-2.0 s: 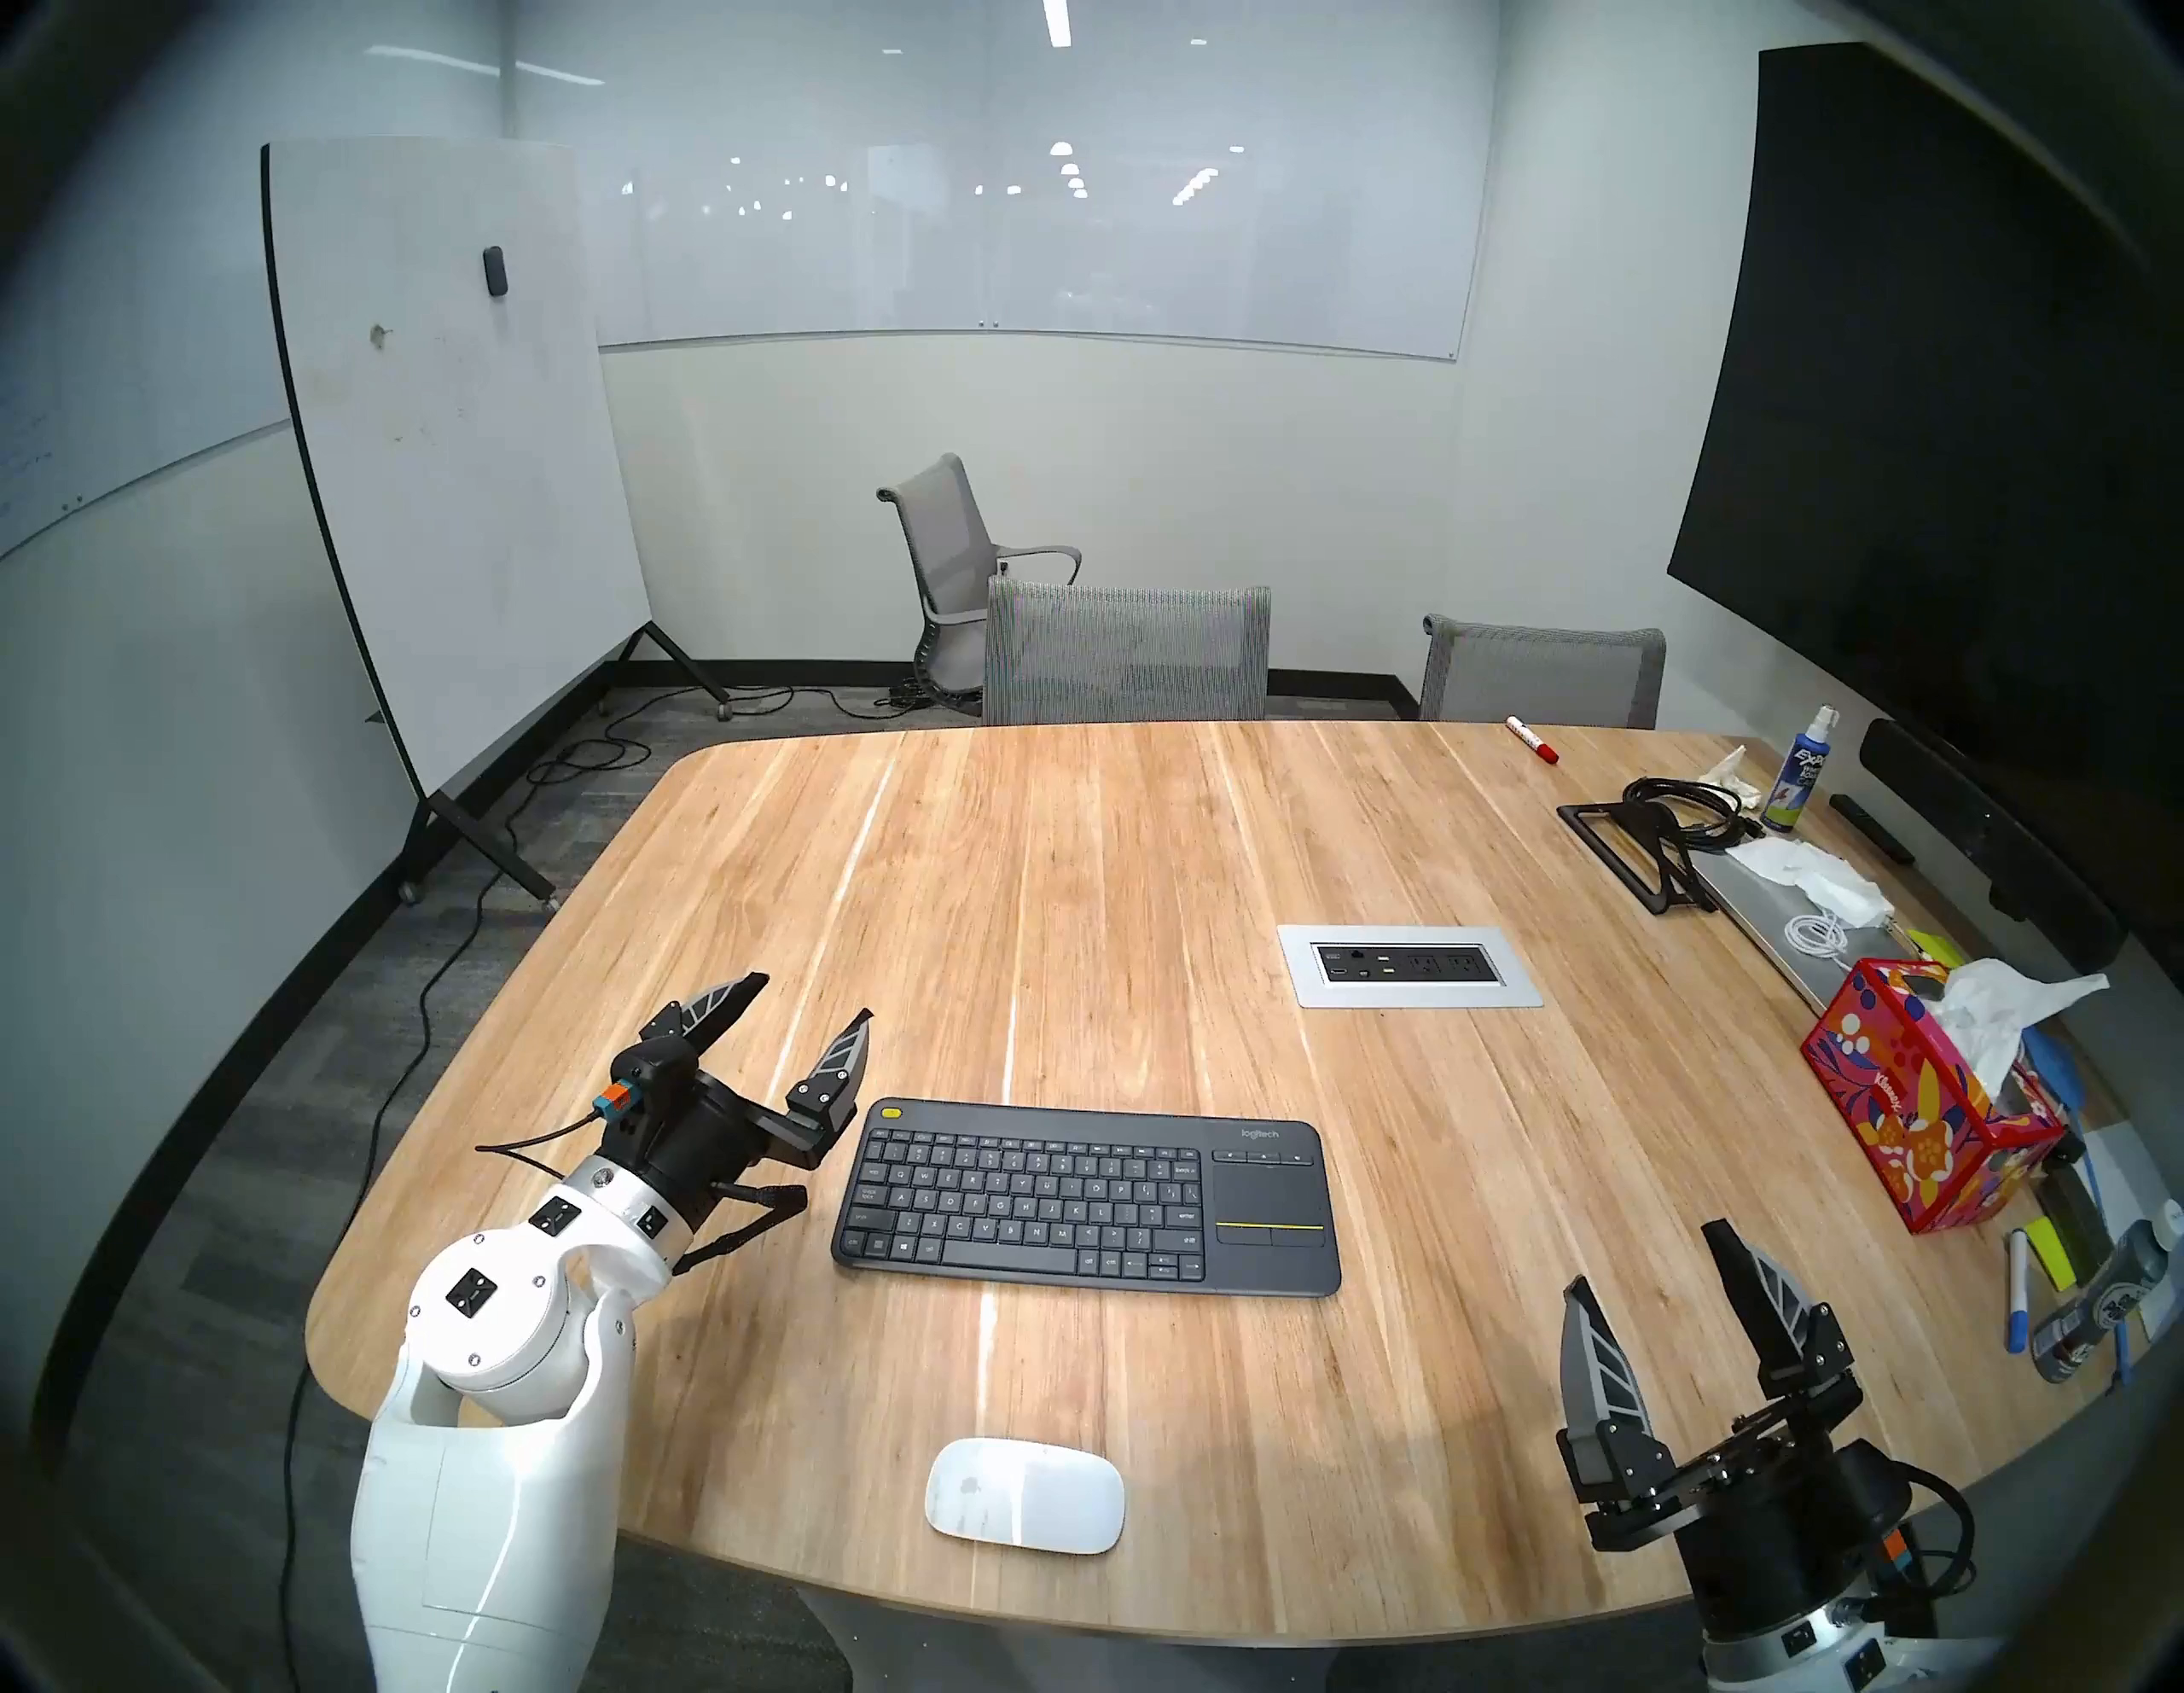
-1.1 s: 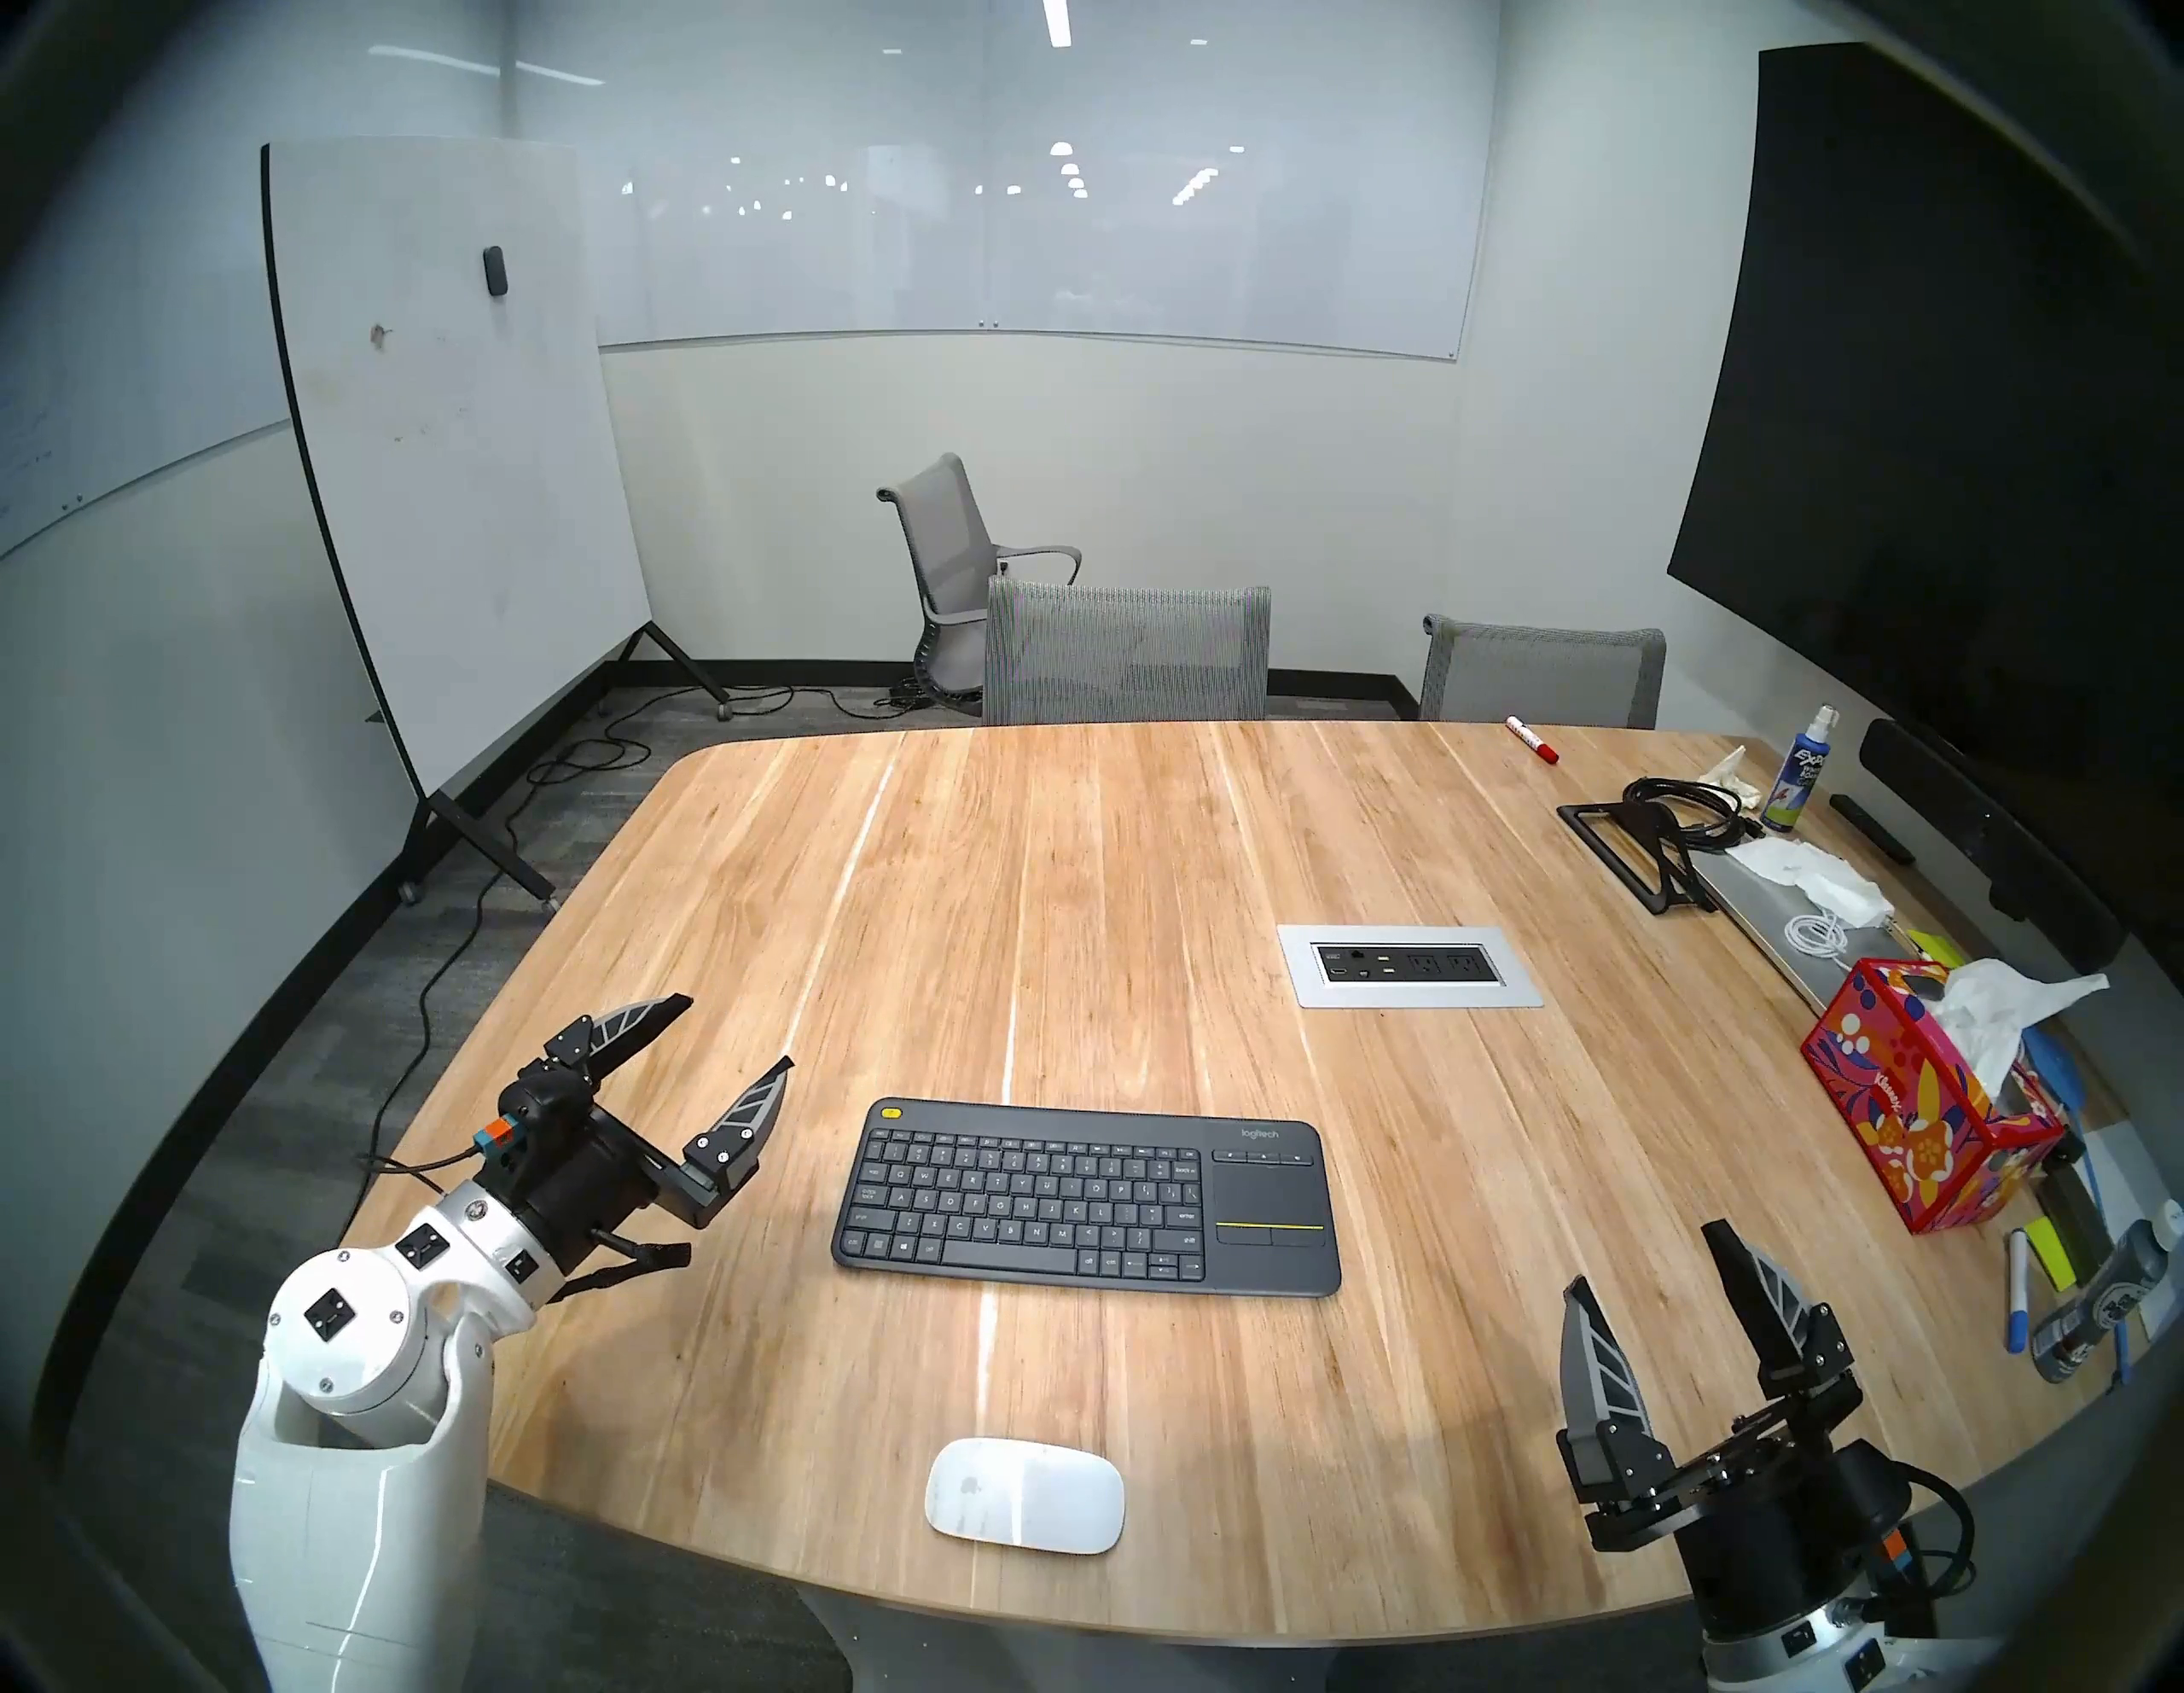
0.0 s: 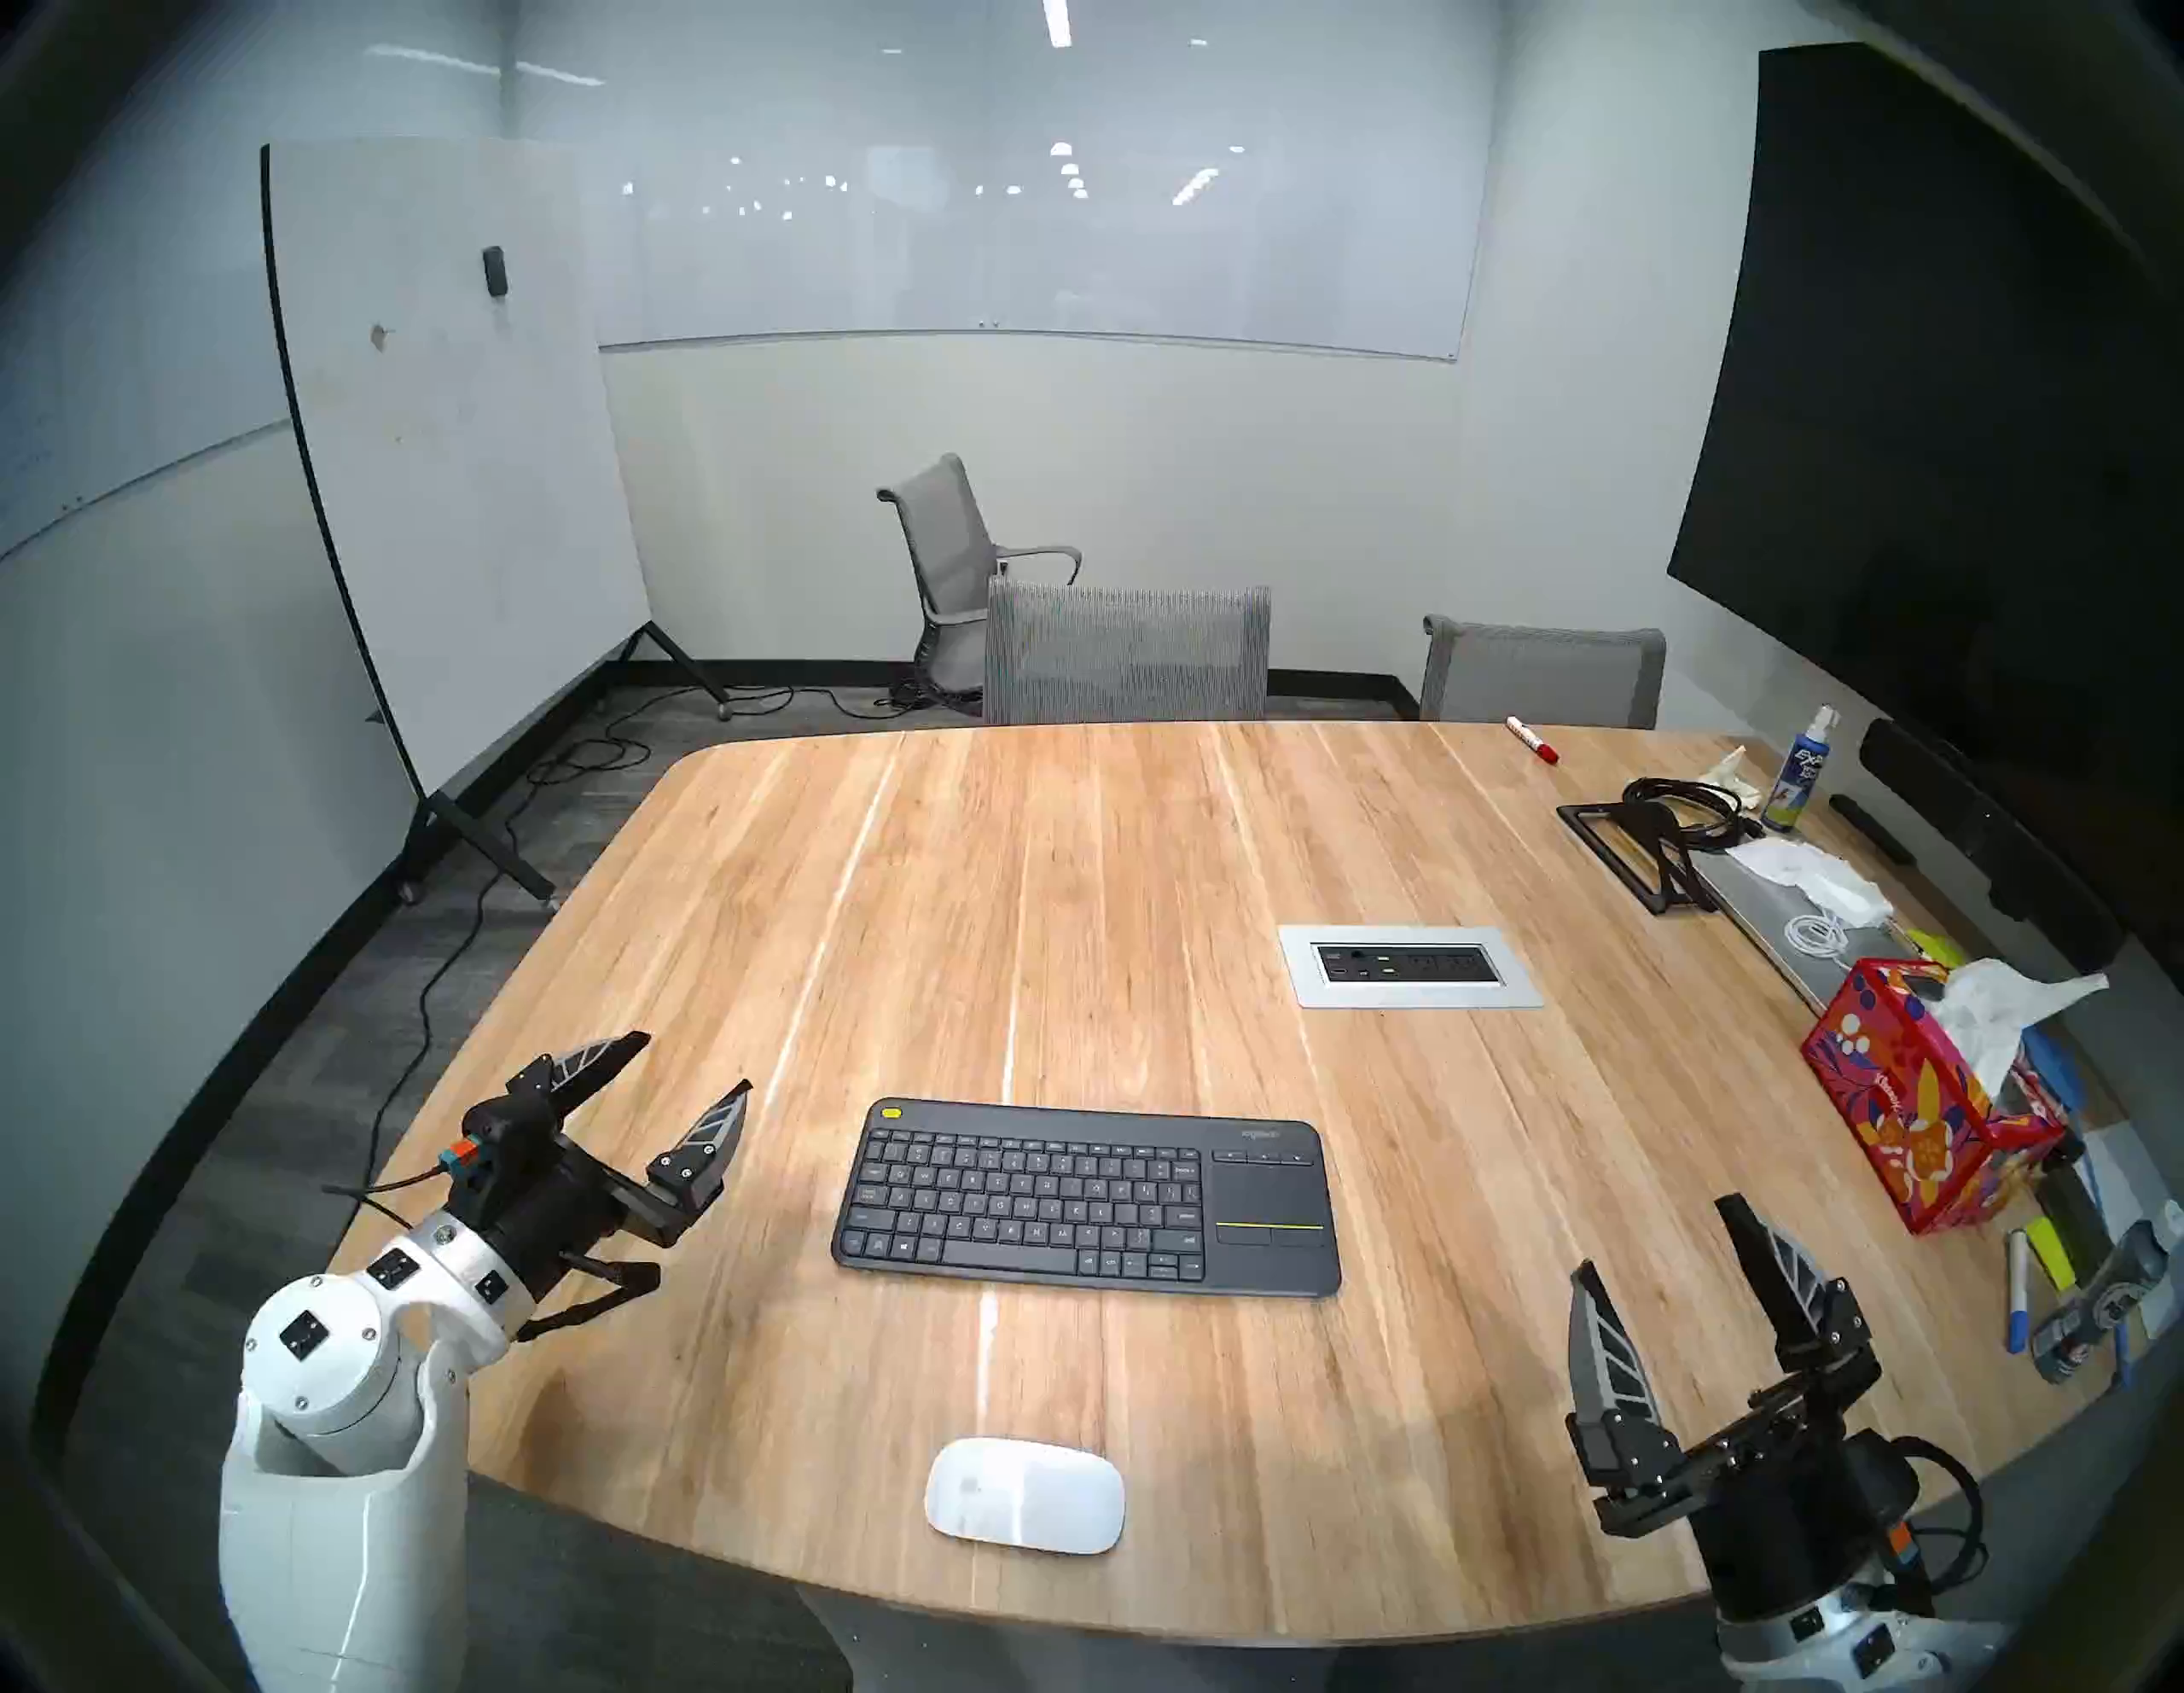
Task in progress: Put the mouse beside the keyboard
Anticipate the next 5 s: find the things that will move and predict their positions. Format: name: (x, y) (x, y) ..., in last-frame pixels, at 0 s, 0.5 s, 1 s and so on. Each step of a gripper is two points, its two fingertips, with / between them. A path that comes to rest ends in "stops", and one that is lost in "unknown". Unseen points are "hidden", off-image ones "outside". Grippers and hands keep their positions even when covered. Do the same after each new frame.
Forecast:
robot's right gripper: (1712, 1192)/(1580, 1253) (1575, 1134)/(1445, 1217) (1427, 1116)/(1317, 1226) (1355, 1124)/(1267, 1252) (1334, 1168)/(1263, 1305) (1307, 1246)/(1253, 1394) (1244, 1260)/(1197, 1411) (1160, 1294)/(1118, 1446) (1101, 1305)/(1061, 1458) (1064, 1334)/(1025, 1488) (1033, 1366)/(998, 1519)

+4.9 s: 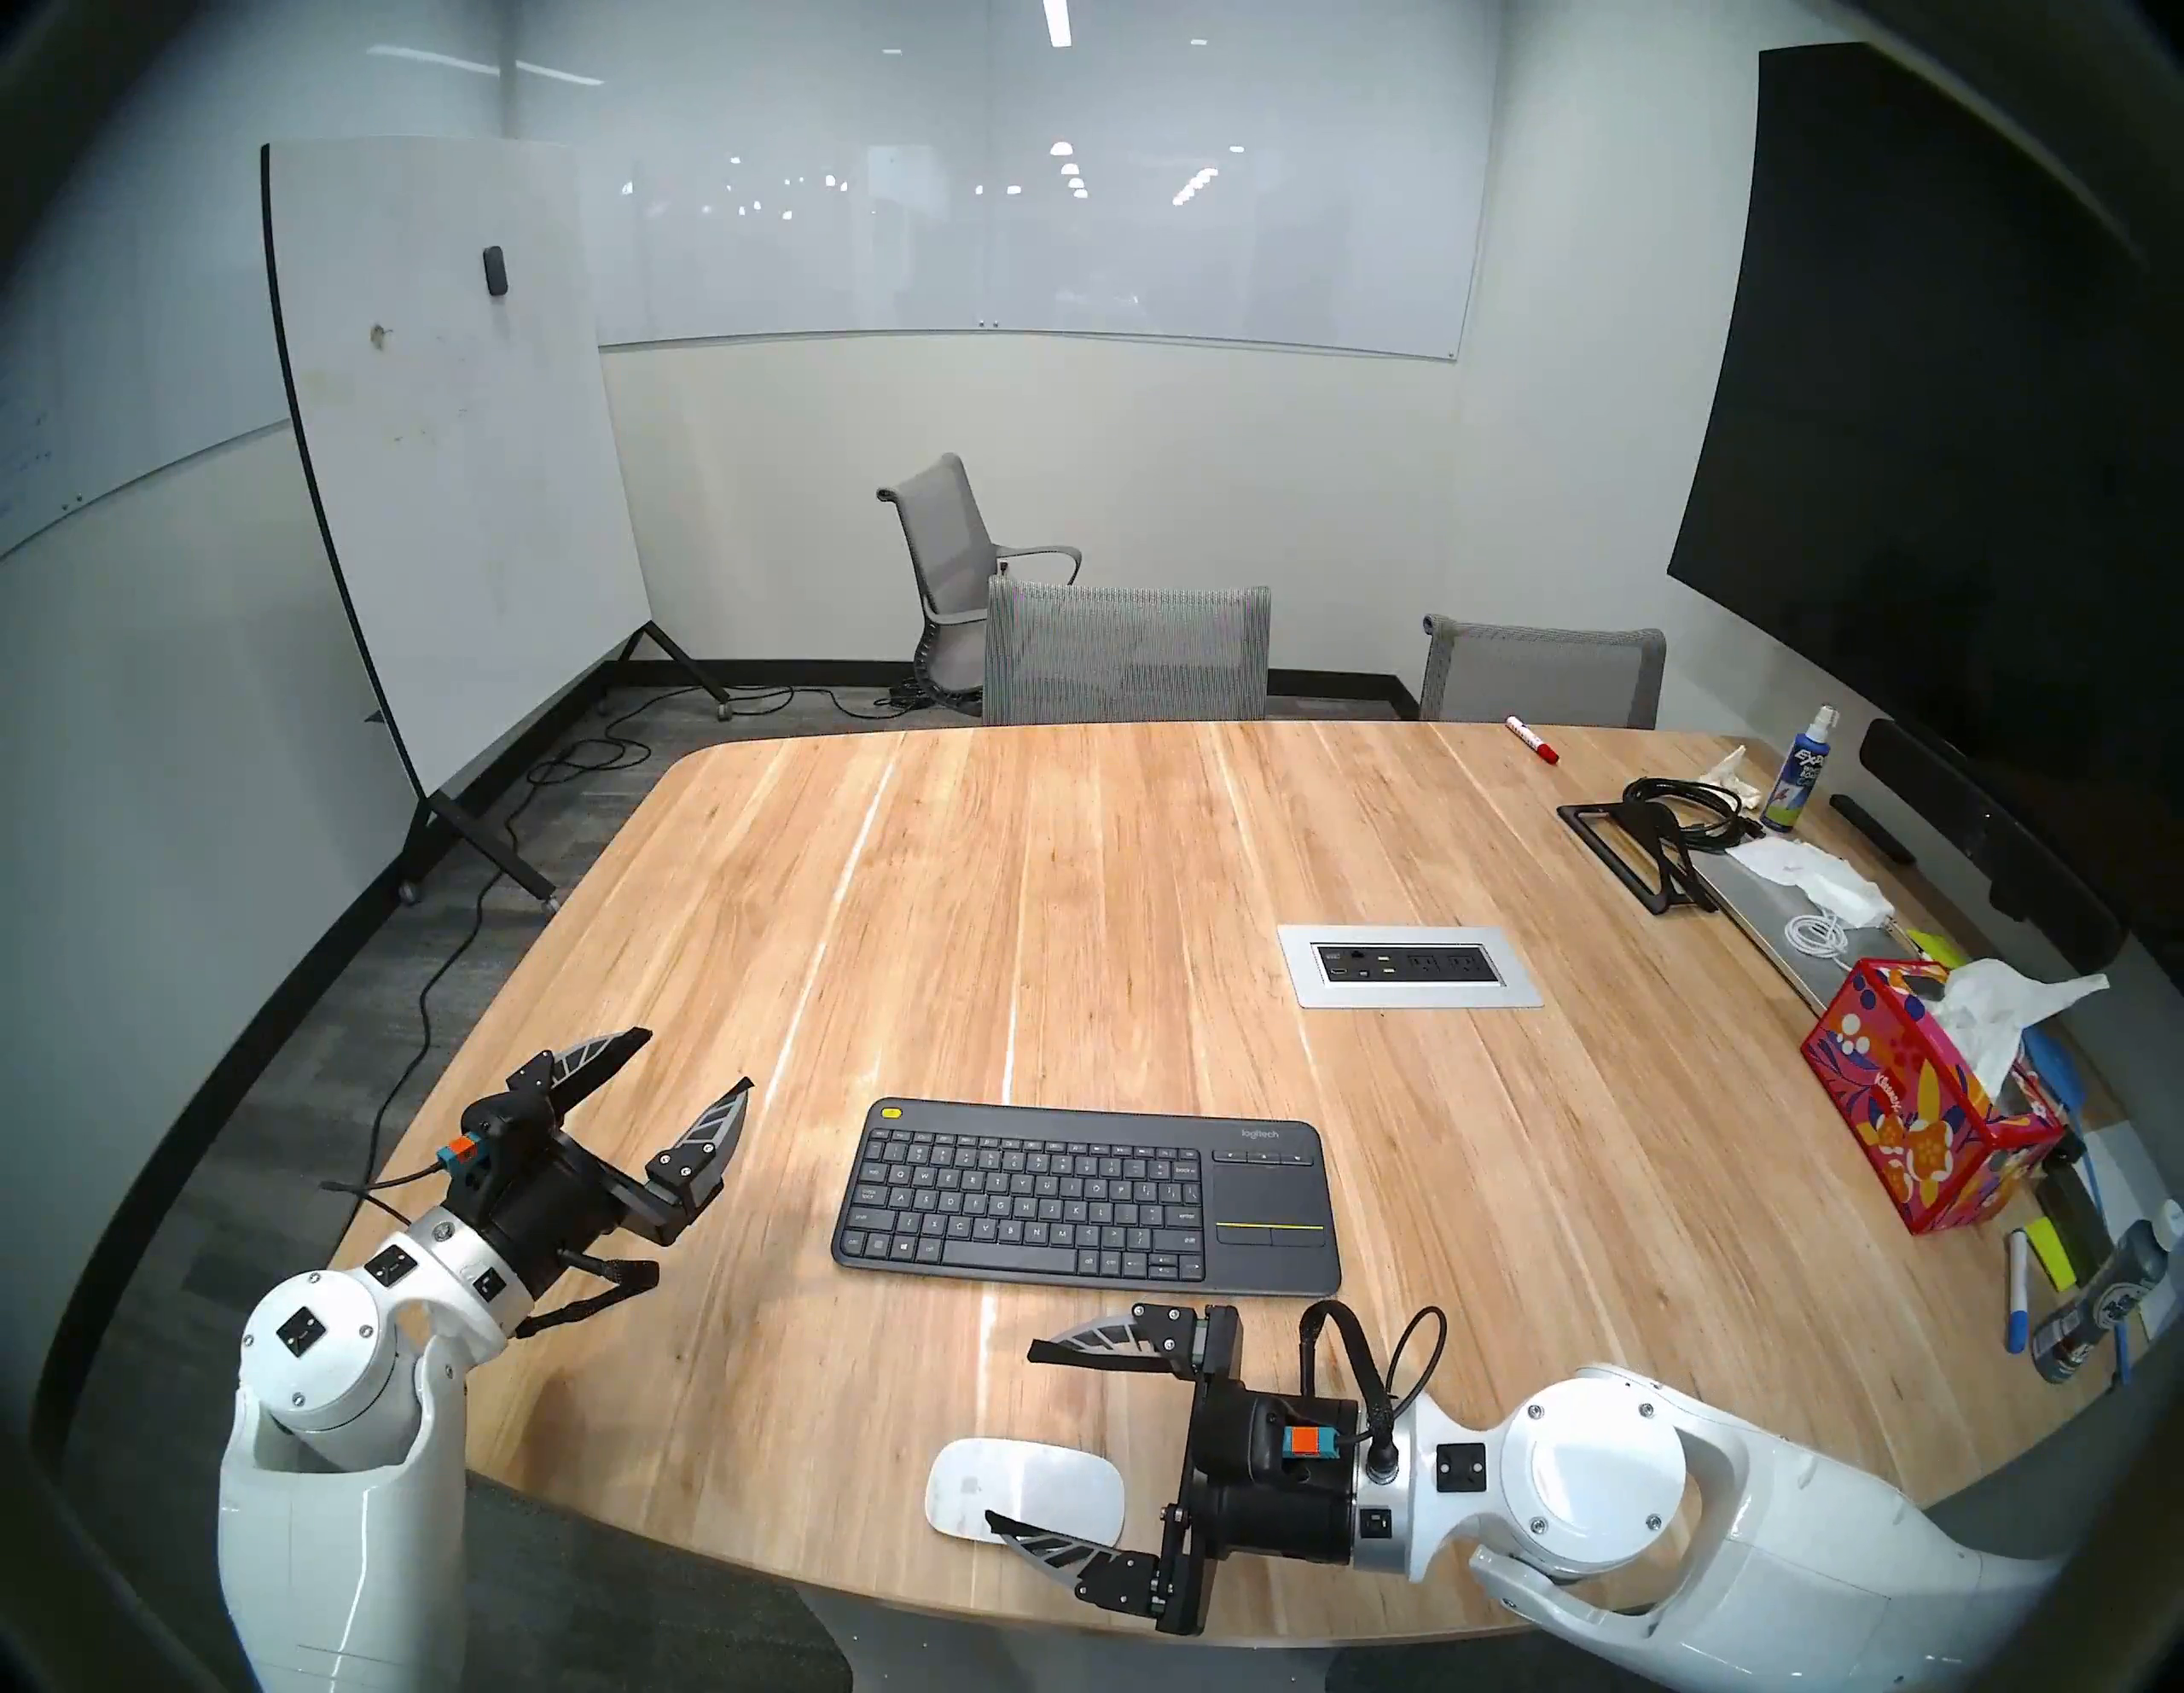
white computer mouse: (1024, 1495) (1024, 1495) (1024, 1495) (1024, 1495) (1024, 1495) (1024, 1495) (1024, 1495) (1020, 1495) (1029, 1476) (1075, 1438) (1162, 1391)
robot's right gripper: (1035, 1358)/(998, 1511) (1032, 1381)/(1007, 1537) (1040, 1416)/(1024, 1572) (1042, 1412)/(1022, 1562) (1032, 1437)/(1014, 1583) (1014, 1436)/(996, 1582) (1020, 1436)/(1003, 1580) (1034, 1436)/(1017, 1574) (1035, 1446)/(1025, 1517) (1074, 1402)/(1058, 1471) (1167, 1338)/(1143, 1401)

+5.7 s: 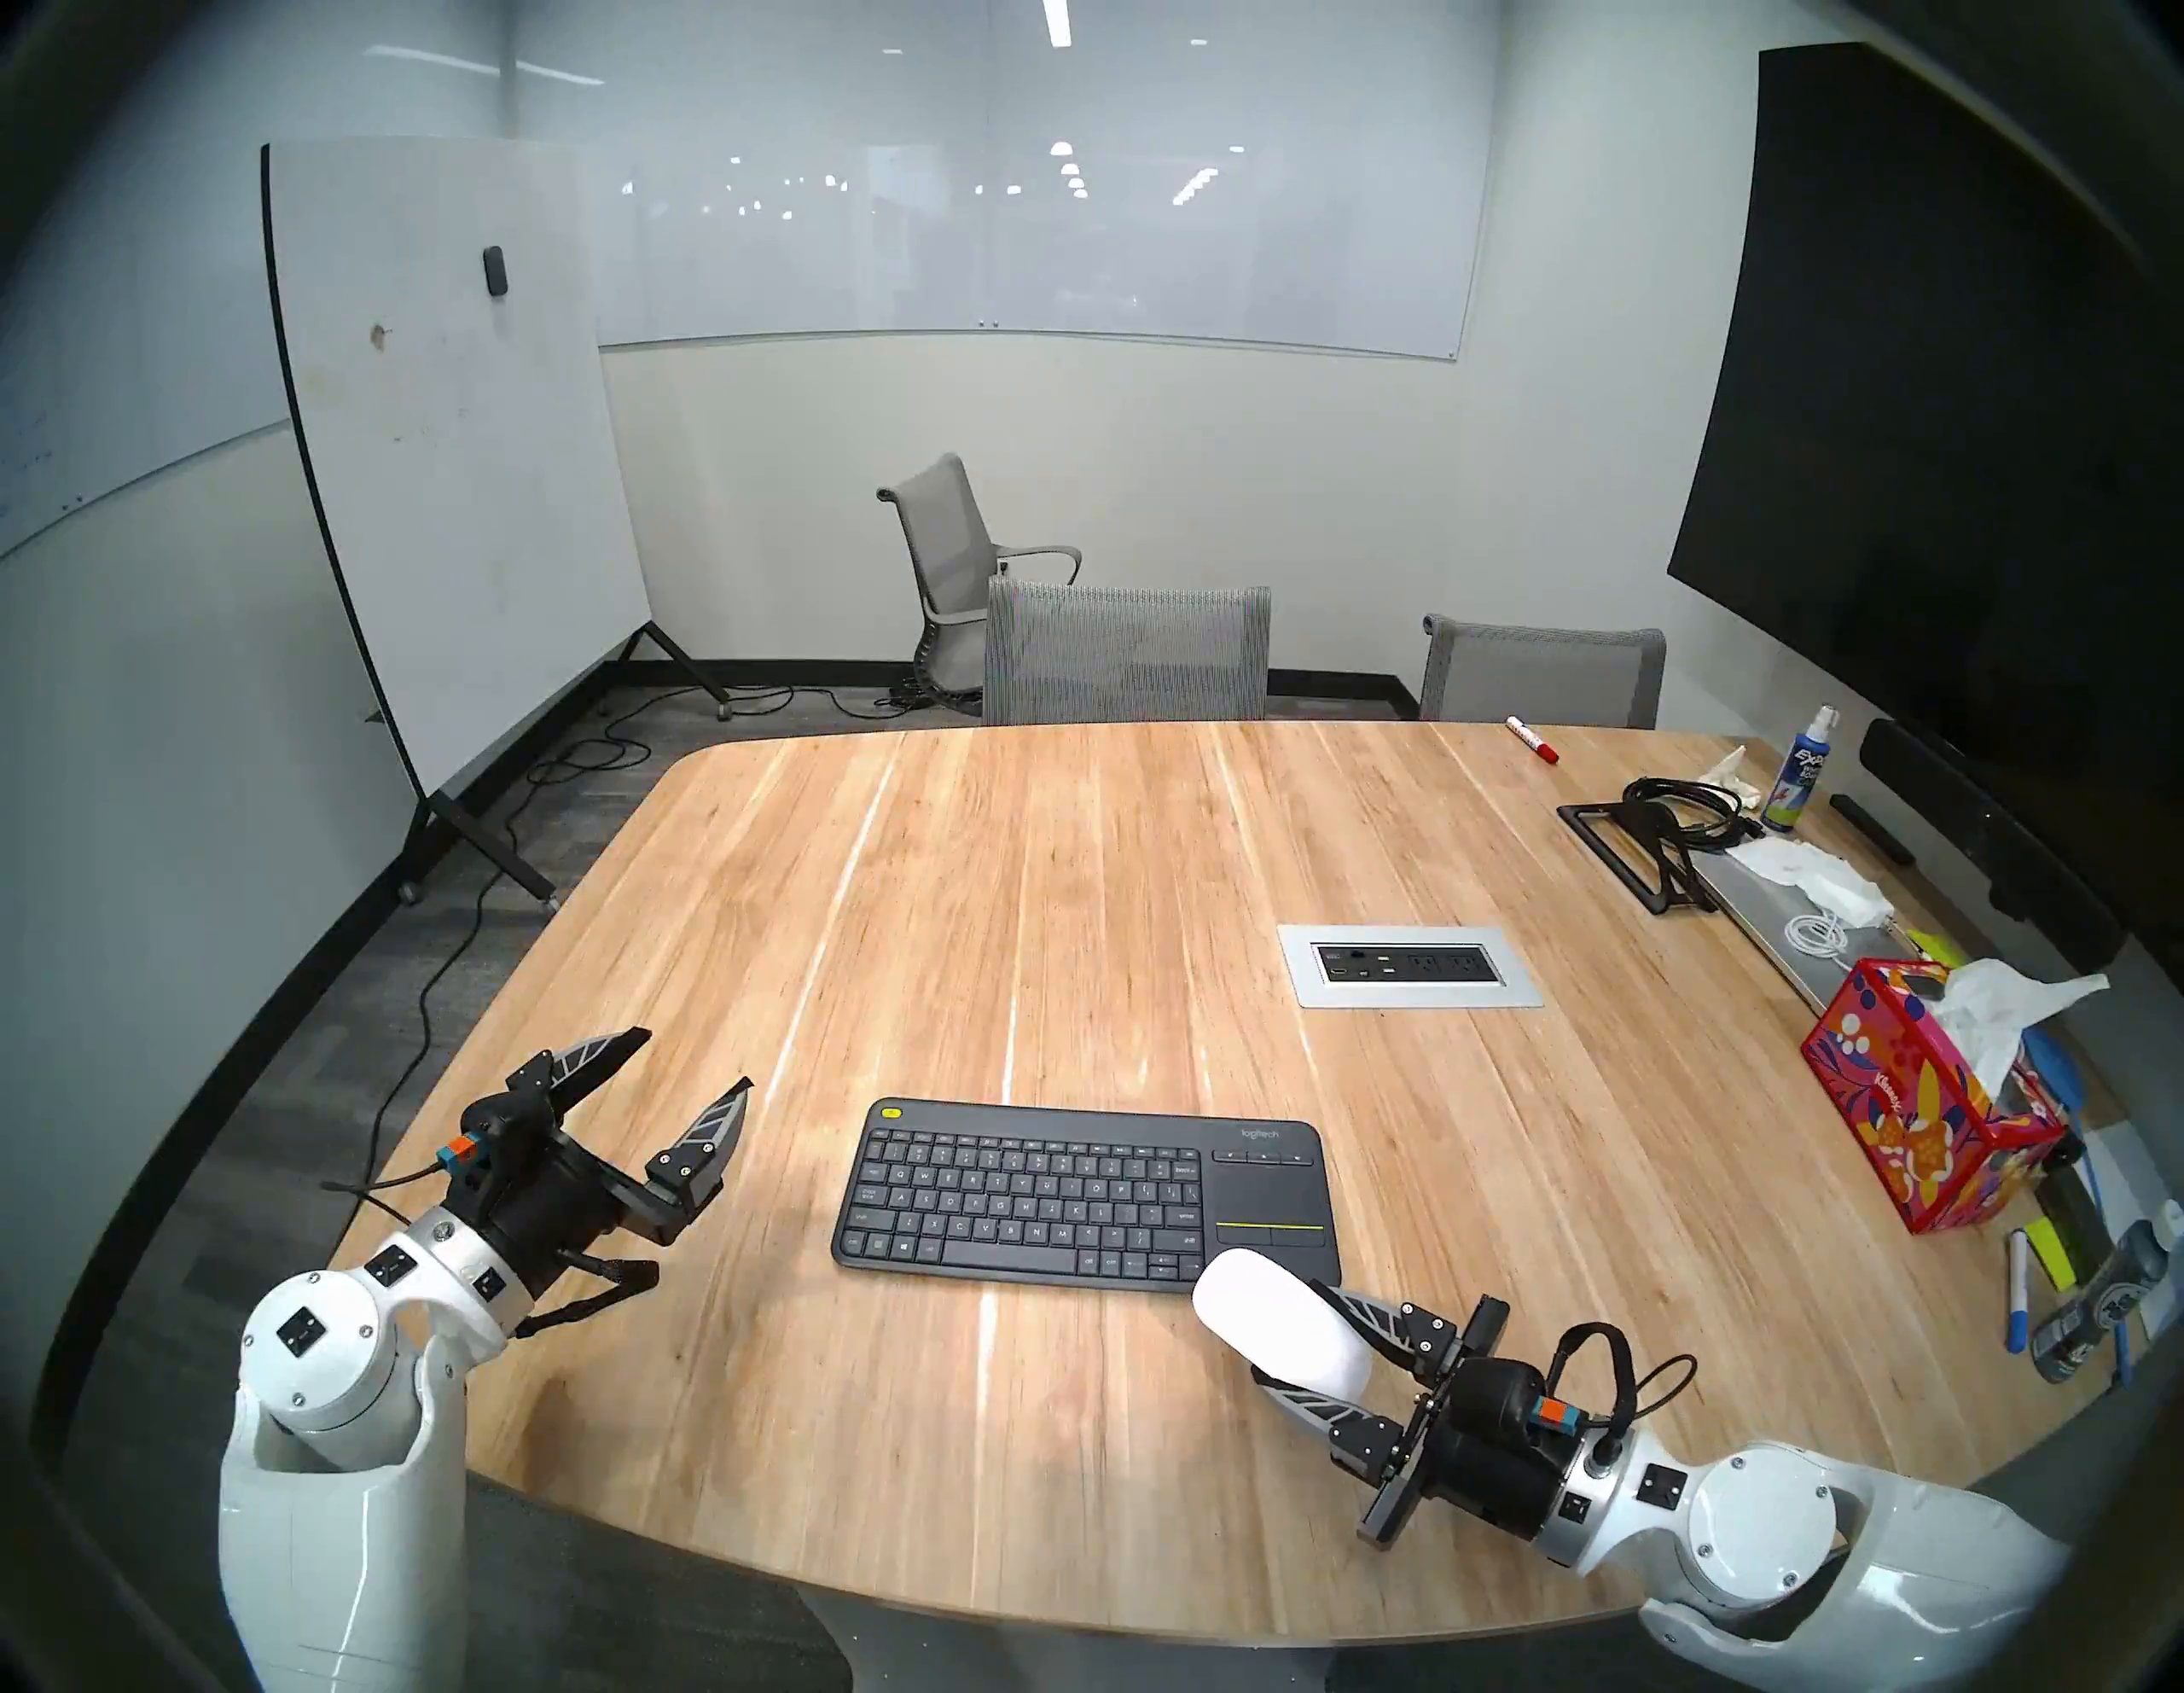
white computer mouse: (1283, 1324) (1349, 1292) (1380, 1279) (1404, 1274) (1432, 1276) (1461, 1279) (1487, 1291) (1507, 1317) (1522, 1335) (1525, 1376) (1525, 1376)
robot's right gripper: (1297, 1303)/(1264, 1356) (1365, 1270)/(1328, 1316) (1396, 1266)/(1356, 1305) (1415, 1253)/(1372, 1285) (1450, 1249)/(1405, 1278) (1472, 1262)/(1431, 1295) (1508, 1269)/(1472, 1307) (1511, 1298)/(1481, 1343) (1525, 1313)/(1502, 1364) (1535, 1299)/(1495, 1410) (1551, 1288)/(1509, 1394)

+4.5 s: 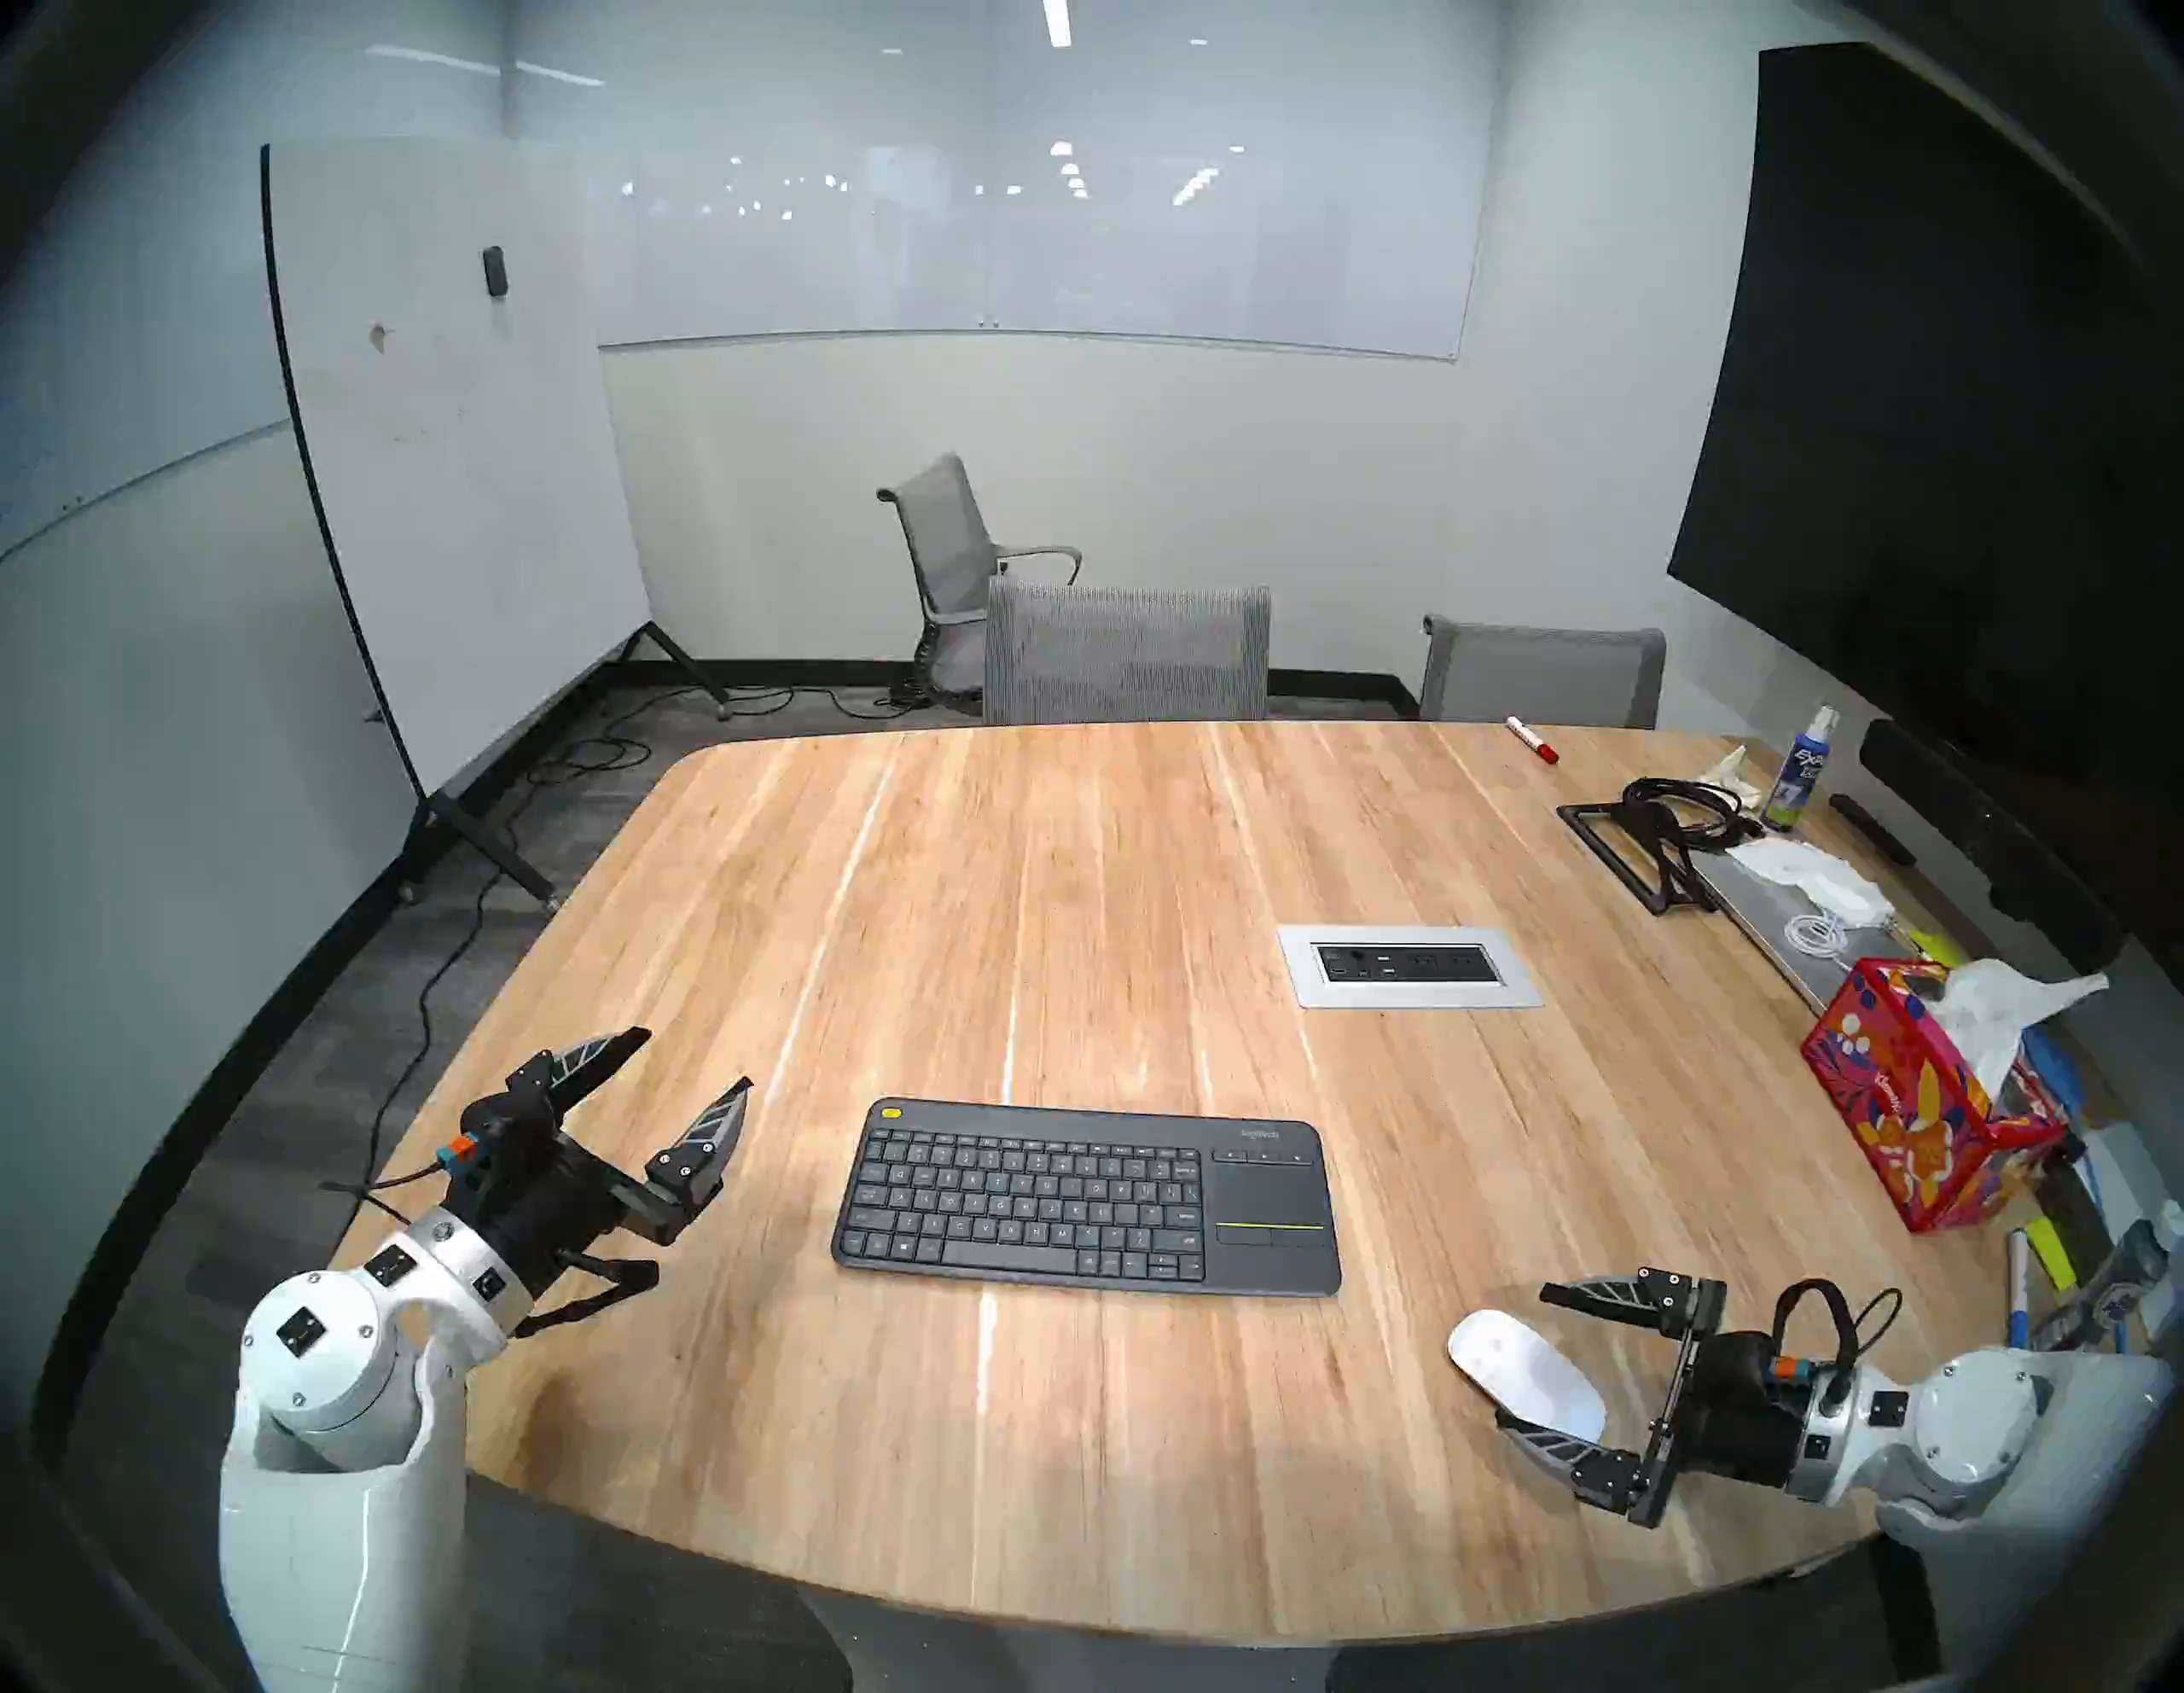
white computer mouse: (1525, 1376) (1525, 1376) (1525, 1380) (1525, 1379) (1523, 1375) (1522, 1370) (1519, 1361) (1515, 1332) (1512, 1299) (1503, 1278) (1493, 1263)
robot's right gripper: (1535, 1299)/(1495, 1410) (1551, 1288)/(1509, 1394) (1556, 1336)/(1510, 1433) (1561, 1353)/(1520, 1456) (1560, 1333)/(1519, 1437) (1563, 1318)/(1524, 1423) (1560, 1307)/(1521, 1413) (1569, 1272)/(1528, 1374) (1578, 1250)/(1534, 1347) (1574, 1228)/(1526, 1322) (1572, 1210)/(1520, 1300)

